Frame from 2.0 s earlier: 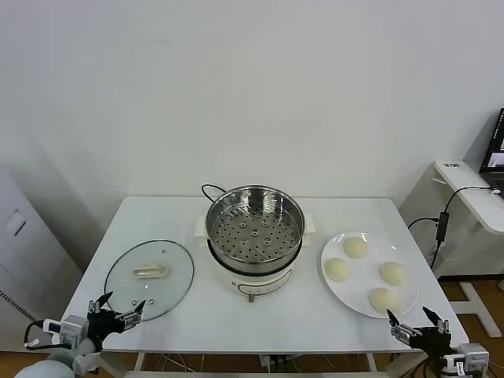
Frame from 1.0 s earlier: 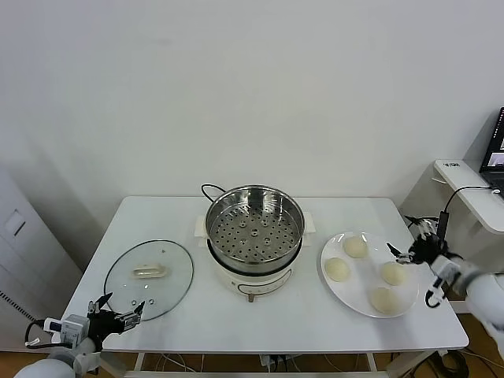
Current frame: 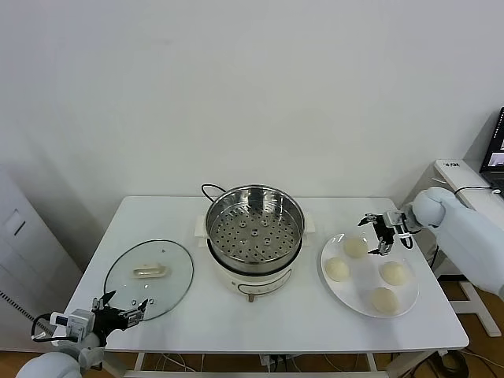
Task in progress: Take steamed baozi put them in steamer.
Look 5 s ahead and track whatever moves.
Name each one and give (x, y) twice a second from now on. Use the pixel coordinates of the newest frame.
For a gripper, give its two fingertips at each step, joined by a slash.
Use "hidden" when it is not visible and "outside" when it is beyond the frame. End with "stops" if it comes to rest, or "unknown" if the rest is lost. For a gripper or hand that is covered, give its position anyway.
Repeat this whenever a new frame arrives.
white baozi: (355, 247) (355, 247) (355, 240) (328, 200) (287, 186) (259, 203) (258, 207) (258, 212) stops
robot's left gripper: (114, 294)/(145, 301) (118, 291)/(148, 299) (118, 291)/(148, 299) (119, 292)/(149, 301) (122, 292)/(152, 301) (124, 288)/(153, 298) (124, 287)/(153, 296) (120, 287)/(150, 297) (117, 288)/(147, 297) stops
robot's right gripper: (361, 230)/(369, 255) (356, 239)/(362, 259) (355, 231)/(360, 244) (320, 180)/(329, 193) (268, 180)/(281, 189) (253, 205)/(267, 210) (248, 209)/(270, 217) (272, 194)/(299, 206) (333, 208)/(354, 232) (340, 241)/(353, 267) (337, 256)/(347, 281)

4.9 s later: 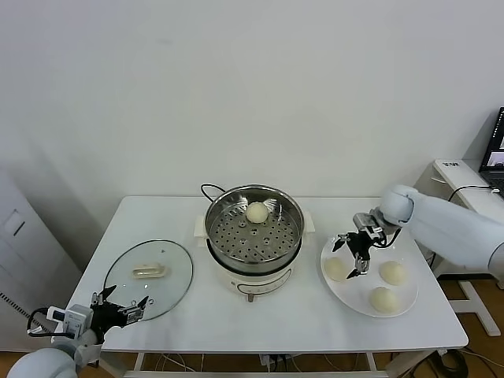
white baozi: (337, 269) (338, 269) (341, 245) (310, 211) (263, 211) (236, 225) (231, 231) stops
robot's right gripper: (337, 254)/(348, 280) (338, 264)/(344, 279) (346, 240)/(351, 254) (310, 196)/(312, 211) (258, 206)/(258, 220) (238, 222)/(237, 236) (250, 210)/(249, 235) (341, 211)/(349, 239) (383, 255)/(396, 283) (385, 280)/(399, 308) (381, 291)/(391, 312)

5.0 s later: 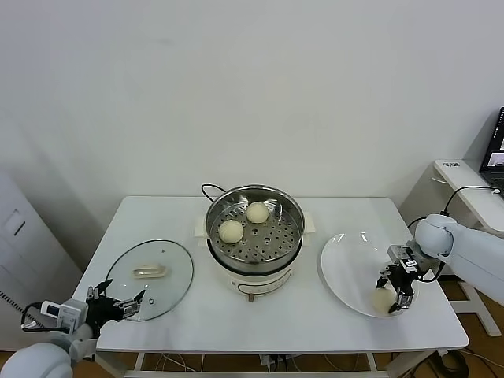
white baozi: (383, 299) (384, 277) (329, 206) (261, 217) (253, 246) (254, 249) stops
robot's left gripper: (111, 283)/(142, 292) (113, 280)/(144, 289) (118, 280)/(148, 289) (119, 280)/(149, 290) (121, 280)/(151, 290) (120, 280)/(149, 290) (116, 278)/(146, 288) (115, 277)/(145, 286) (115, 277)/(146, 287) (117, 278)/(147, 287) (120, 276)/(150, 286)
robot's right gripper: (381, 291)/(391, 312) (379, 268)/(385, 283) (320, 199)/(329, 213) (254, 215)/(269, 225) (246, 247)/(263, 251) (244, 242)/(273, 249) (292, 205)/(319, 221) (370, 220)/(389, 245) (388, 246)/(403, 272) (389, 257)/(403, 282) (390, 266)/(397, 280)

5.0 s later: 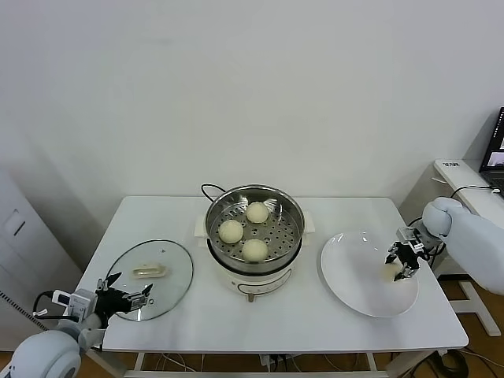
white baozi: (392, 272) (380, 248) (333, 208) (294, 208) (281, 222) (278, 229) stops
robot's left gripper: (120, 276)/(150, 286) (118, 276)/(148, 285) (120, 275)/(149, 285) (121, 275)/(151, 285) (118, 276)/(148, 285) (115, 275)/(145, 285) (107, 275)/(137, 283) (100, 268)/(131, 278) (98, 256)/(123, 275) (125, 255)/(135, 276) (139, 257)/(143, 276)
robot's right gripper: (390, 266)/(397, 280) (377, 243)/(382, 254) (333, 205)/(335, 215) (291, 200)/(292, 211) (283, 219)/(284, 230) (281, 218)/(281, 238) (284, 188)/(279, 211) (317, 171)/(301, 188) (372, 191)/(348, 197) (424, 211)/(395, 211) (419, 226)/(390, 226)

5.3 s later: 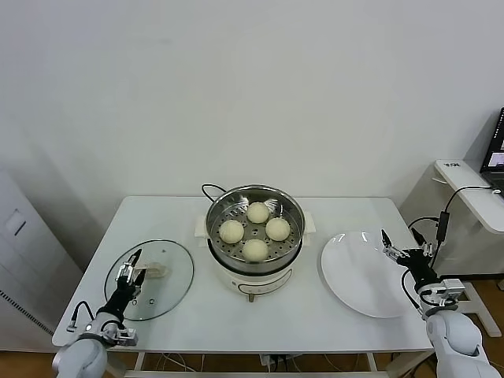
glass lid with cream handle: (149, 280) (150, 280) (133, 262) (127, 239) (156, 220) (195, 215) (224, 215) (238, 218) (253, 220) (257, 222) (256, 223)
robot's left gripper: (139, 252)/(144, 271) (145, 255)/(148, 264) (138, 252)/(138, 253) (113, 222)/(114, 223) (146, 197)/(147, 199) (196, 190)/(196, 192) (223, 192)/(223, 193) (245, 193)/(245, 194) (257, 196)/(257, 197) stops

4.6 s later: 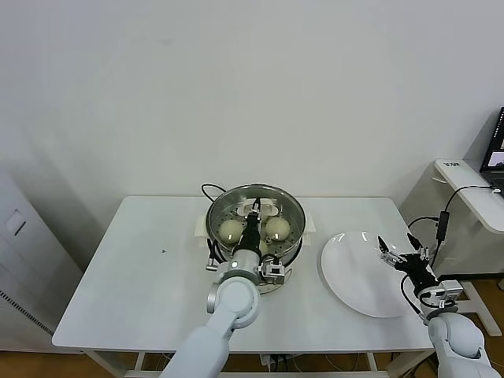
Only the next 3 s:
robot's left gripper: (257, 199)/(257, 200) (255, 200)/(255, 201) (254, 202)/(254, 205) (248, 196)/(256, 216) (182, 186)/(213, 203) (140, 211)/(170, 218) (137, 239)/(165, 242)
robot's right gripper: (411, 235)/(383, 237) (410, 237)/(382, 239) (410, 236)/(382, 238) (405, 232)/(378, 234) (402, 234)/(374, 236) (407, 242)/(378, 244) (408, 249)/(379, 250)

